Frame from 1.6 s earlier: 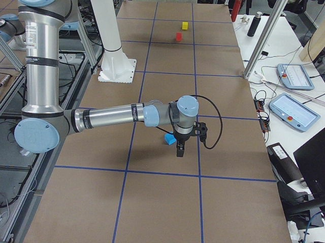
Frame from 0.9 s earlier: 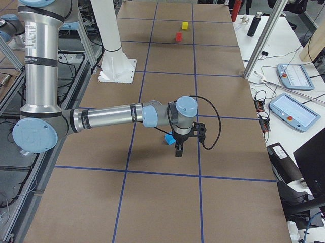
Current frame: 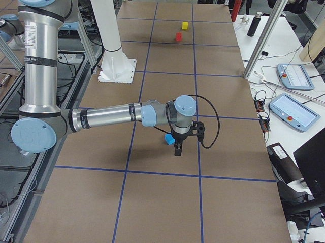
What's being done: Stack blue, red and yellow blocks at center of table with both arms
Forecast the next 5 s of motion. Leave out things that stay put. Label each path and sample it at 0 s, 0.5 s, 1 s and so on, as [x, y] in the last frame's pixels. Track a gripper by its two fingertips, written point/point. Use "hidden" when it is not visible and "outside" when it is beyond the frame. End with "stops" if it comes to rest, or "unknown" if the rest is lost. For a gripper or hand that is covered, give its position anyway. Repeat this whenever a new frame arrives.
blue block: [170, 139] [170, 139] [170, 139] [170, 139] [170, 139] [170, 139] [170, 139] [170, 139] [170, 139] [173, 132] [178, 117]
robot's right gripper: [177, 139]/[177, 154] [177, 137]/[178, 153] [176, 134]/[178, 149] [172, 129]/[176, 143] [167, 129]/[174, 142] [165, 129]/[172, 140] [166, 131]/[174, 142] [166, 133]/[173, 143] [166, 133]/[173, 143] [169, 132]/[173, 138] [177, 115]/[180, 121]

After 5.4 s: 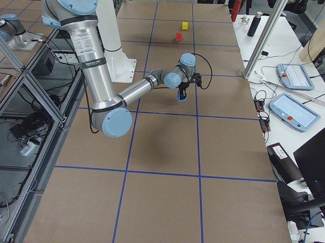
blue block: [182, 96] [181, 85] [180, 74] [180, 73] stops
robot's left gripper: outside outside outside outside outside outside outside outside outside outside outside/[178, 2]
robot's right gripper: [180, 93]/[181, 99] [179, 75]/[179, 80] [179, 71]/[179, 75] [180, 69]/[180, 74] [180, 70]/[180, 74] [180, 69]/[180, 74] [180, 70]/[180, 74] [181, 69]/[181, 74] [181, 69]/[181, 74] [182, 64]/[182, 72] [184, 63]/[184, 72]

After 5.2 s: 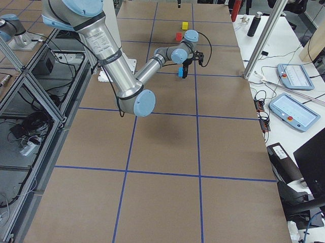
red block: [179, 36] [179, 36] [179, 36] [179, 36] [179, 37] [179, 37] [180, 37] [184, 41] [186, 50] [187, 59] [184, 63]
robot's left gripper: [178, 4]/[178, 8] [178, 19]/[178, 24] [177, 28]/[176, 33] [178, 31]/[177, 36] [178, 33]/[177, 38] [177, 35]/[177, 39] [178, 36]/[178, 39] [183, 40]/[182, 43] [184, 50]/[184, 54] [185, 58]/[185, 62] [182, 62]/[181, 67]
robot's right gripper: [184, 68]/[184, 78] [181, 84]/[182, 94] [181, 91]/[182, 102] [181, 92]/[182, 103] [181, 93]/[182, 103] [181, 93]/[182, 104] [181, 94]/[182, 104] [182, 99]/[183, 110] [183, 107]/[184, 119] [183, 110]/[184, 121] [183, 110]/[184, 121]

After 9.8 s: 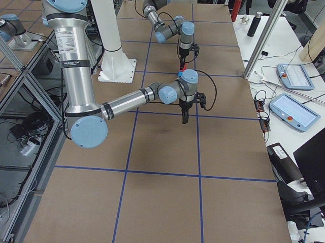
robot's left gripper: [181, 65]/[181, 70] [181, 63]/[181, 70] [181, 59]/[180, 67] [182, 39]/[180, 45] [187, 21]/[184, 27] [186, 21]/[185, 26] [185, 22]/[184, 27] [185, 22]/[184, 27] [185, 24]/[184, 27] [186, 25]/[186, 27] [188, 29]/[188, 32]

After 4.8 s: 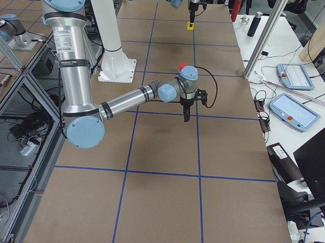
yellow block: [190, 26] [182, 40] [182, 48] [183, 54] [183, 59] stops
robot's left gripper: [189, 25]/[190, 27] [182, 39]/[182, 42] [180, 51]/[180, 54] [183, 55]/[183, 59] [183, 57]/[183, 62] stops

